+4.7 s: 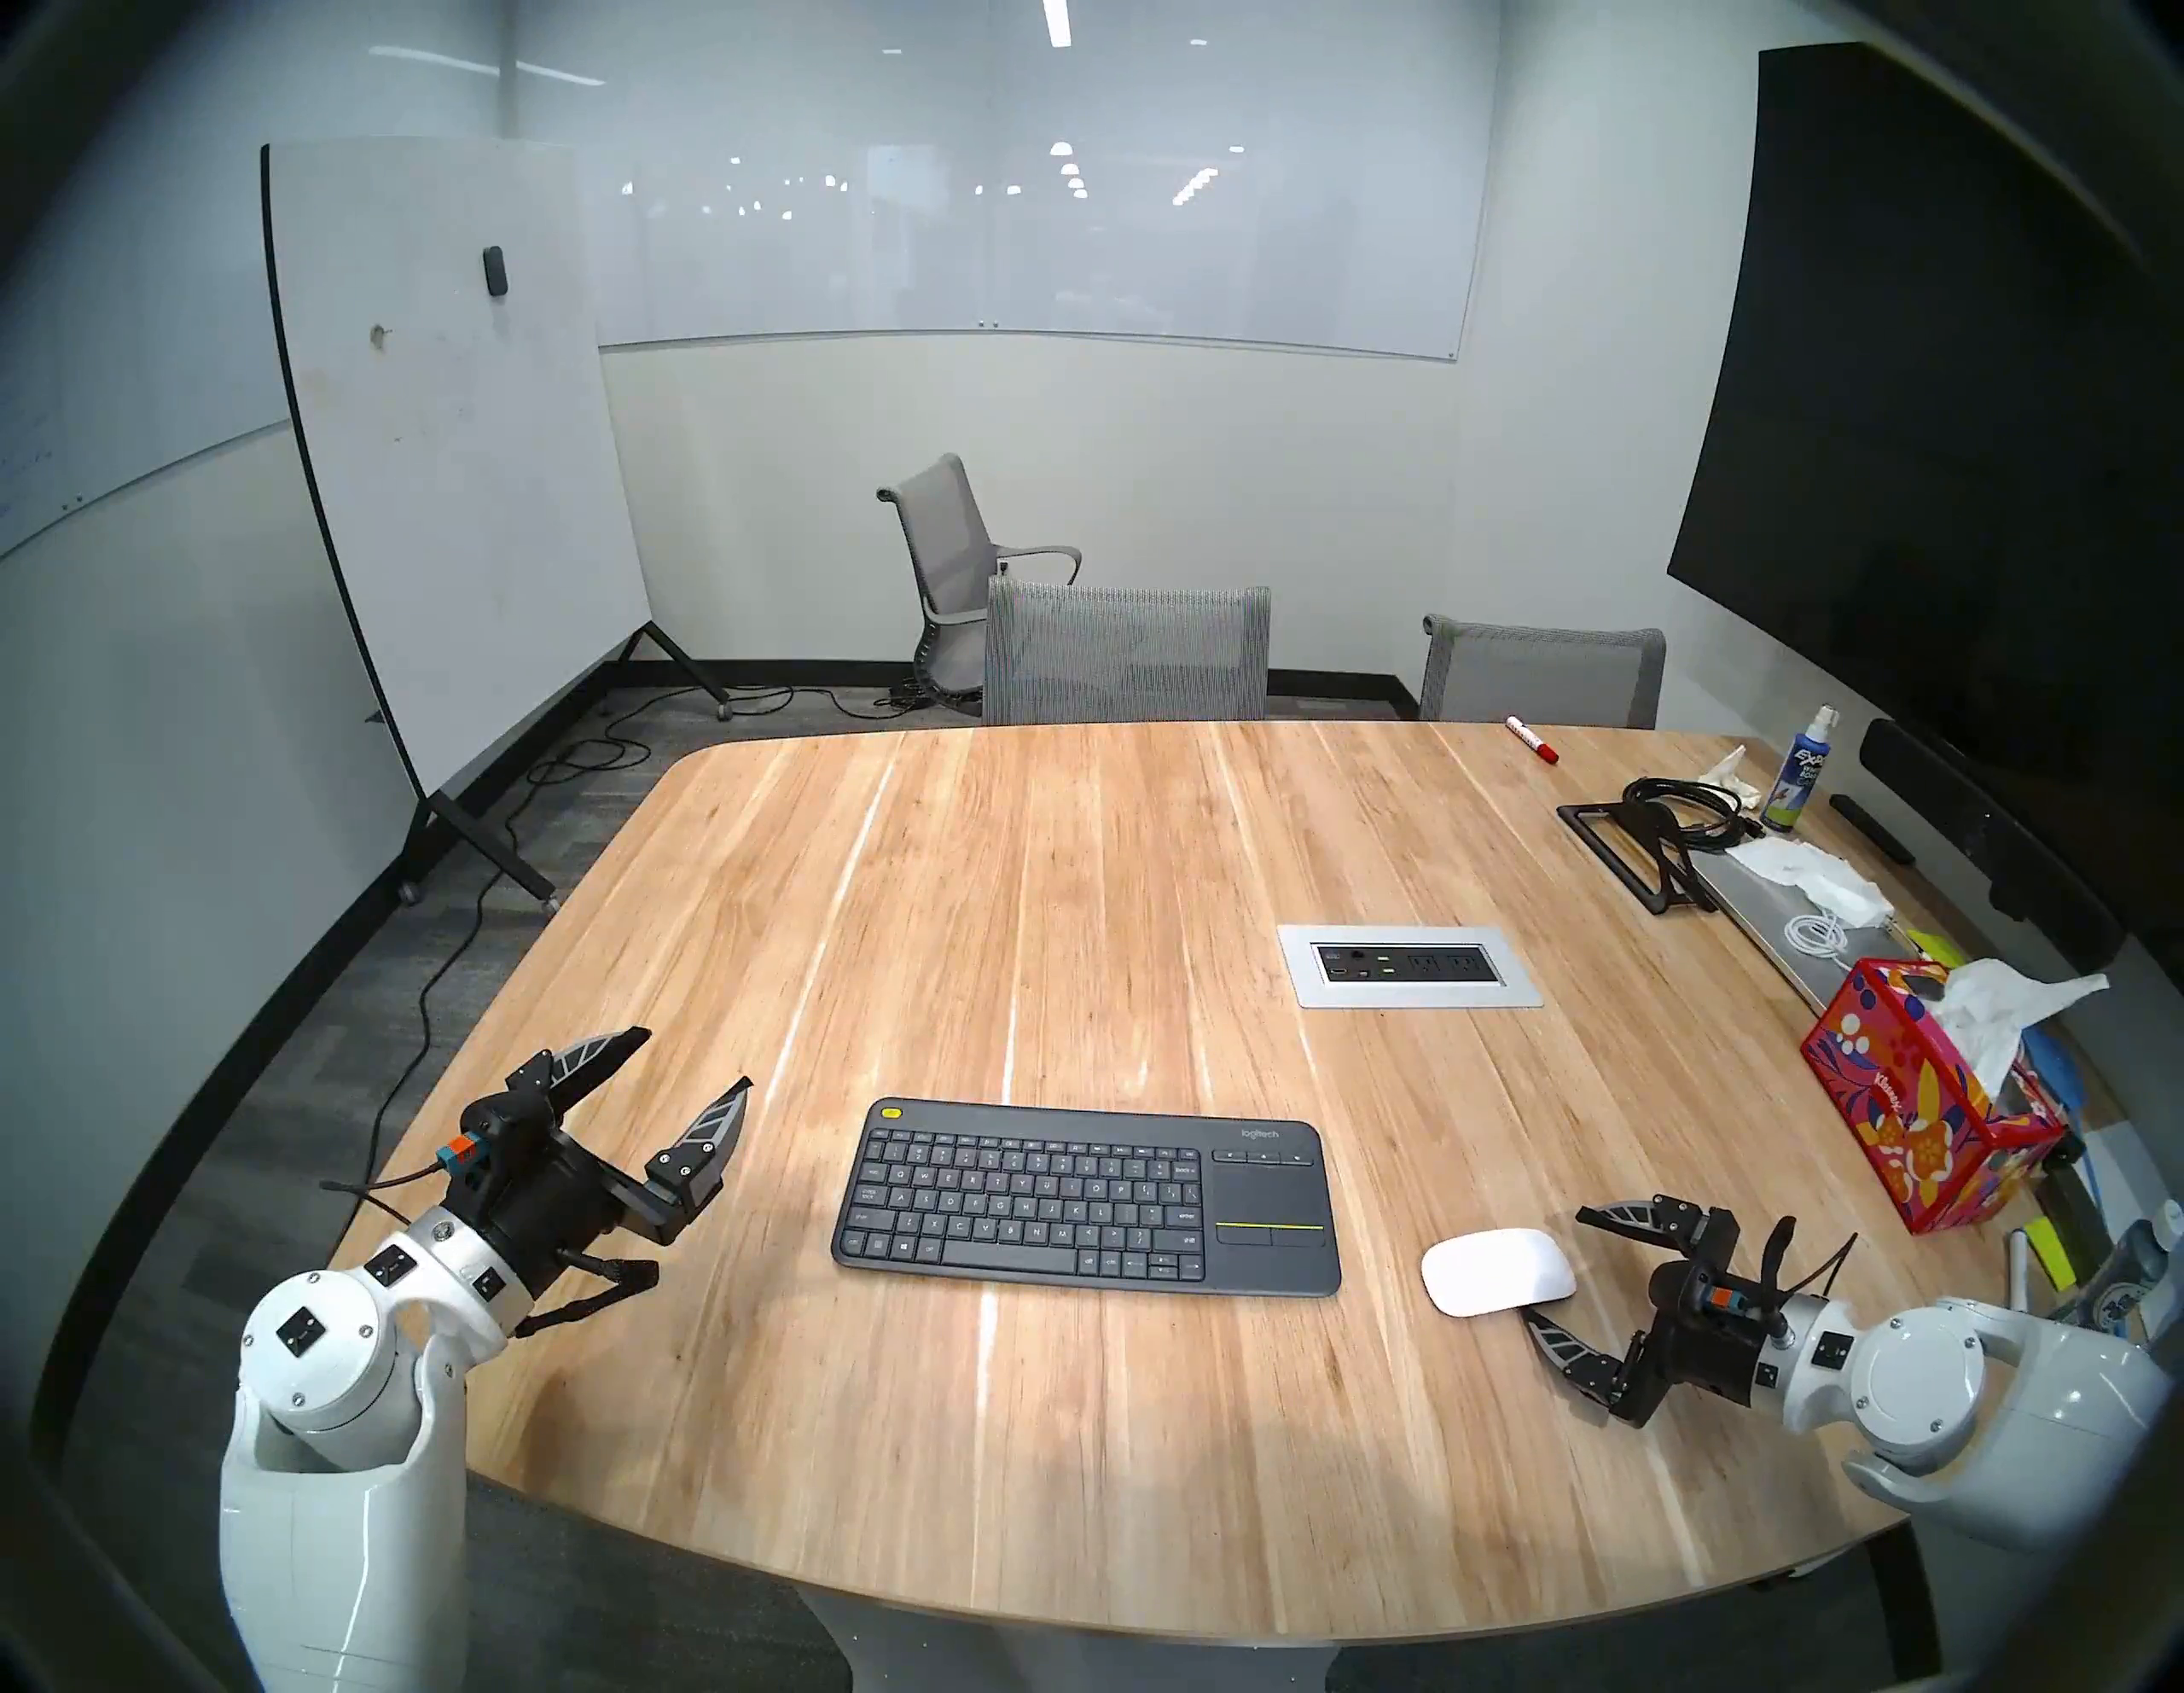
white computer mouse: (1498, 1270) (1490, 1258) (1472, 1242) (1462, 1234) (1460, 1232) (1460, 1232) (1454, 1223) (1442, 1212) (1429, 1206) stops
robot's right gripper: (1574, 1220)/(1524, 1312) (1572, 1204)/(1517, 1293) (1558, 1190)/(1497, 1274) (1579, 1167)/(1513, 1245) (1592, 1166)/(1524, 1243) (1585, 1180)/(1519, 1257) (1565, 1151)/(1500, 1226) (1546, 1124)/(1480, 1194) (1529, 1109)/(1462, 1177) (1519, 1103)/(1453, 1168) (1528, 1095)/(1455, 1155)

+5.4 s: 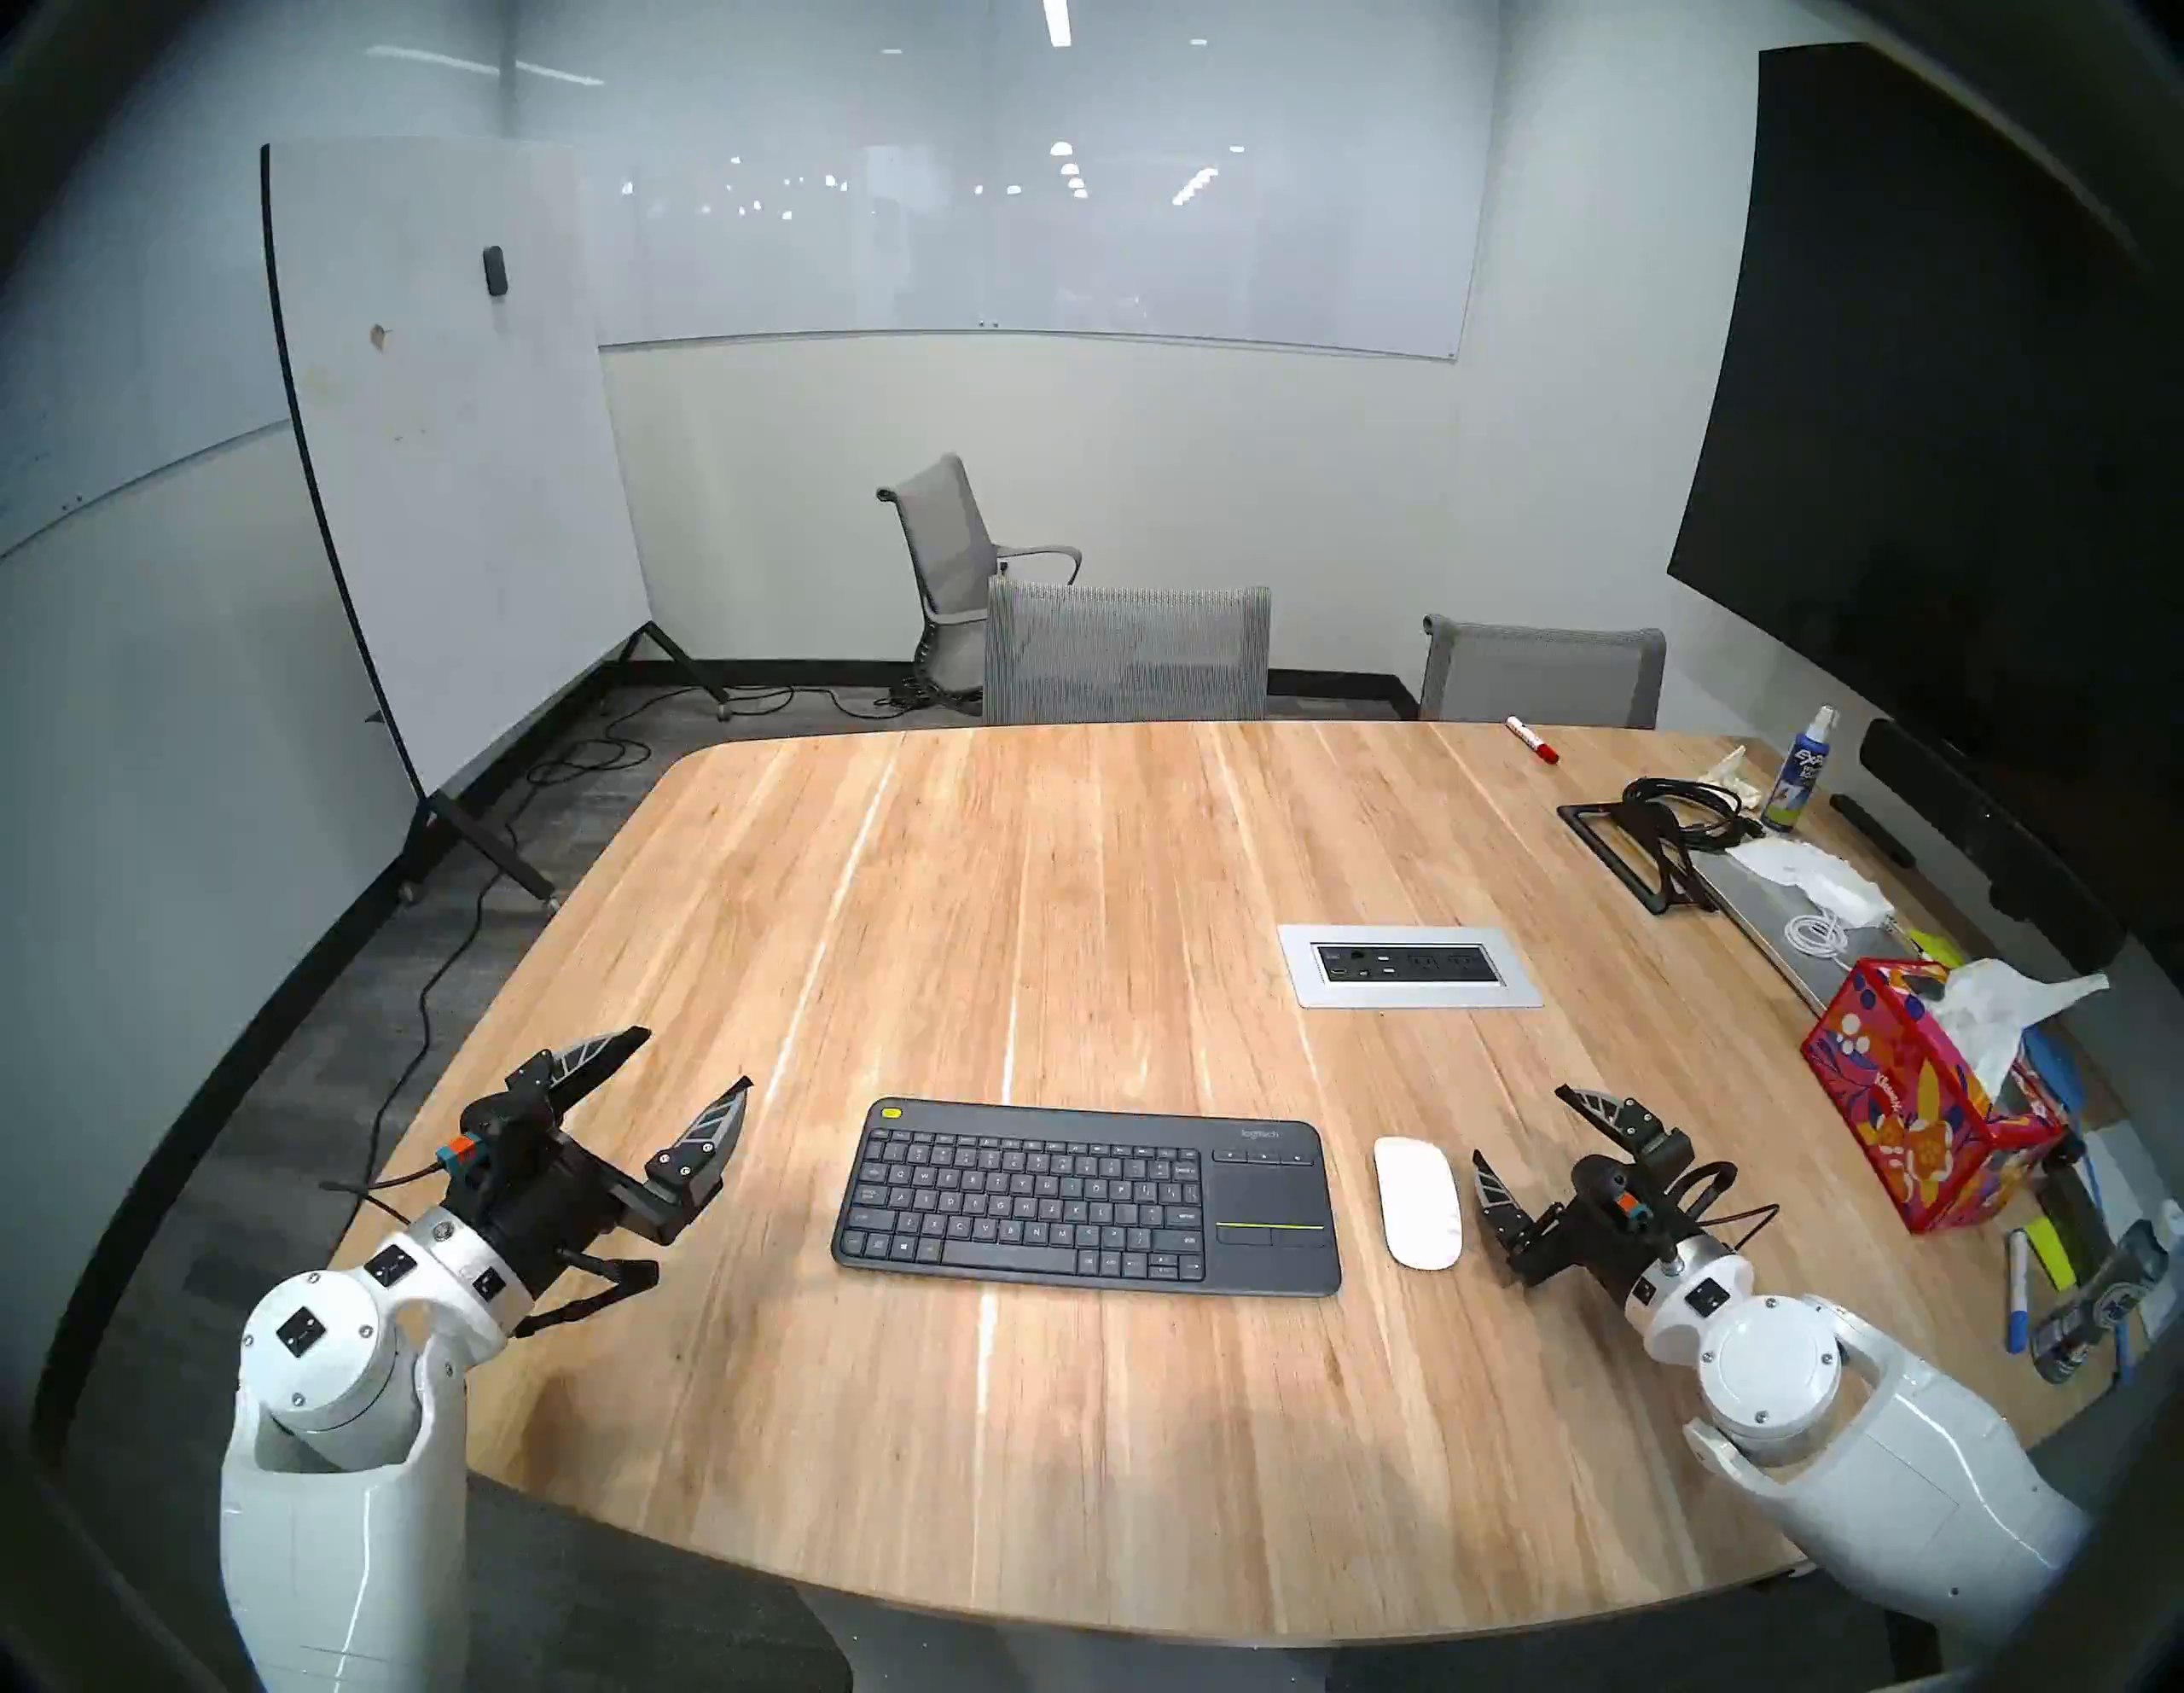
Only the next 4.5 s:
robot's right gripper: (1555, 1088)/(1477, 1147) (1570, 1009)/(1473, 1057) (1571, 1066)/(1469, 1090) (1521, 1135)/(1426, 1160) (1504, 1168)/(1411, 1193) (1480, 1189)/(1387, 1216) (1464, 1206)/(1372, 1232) stops

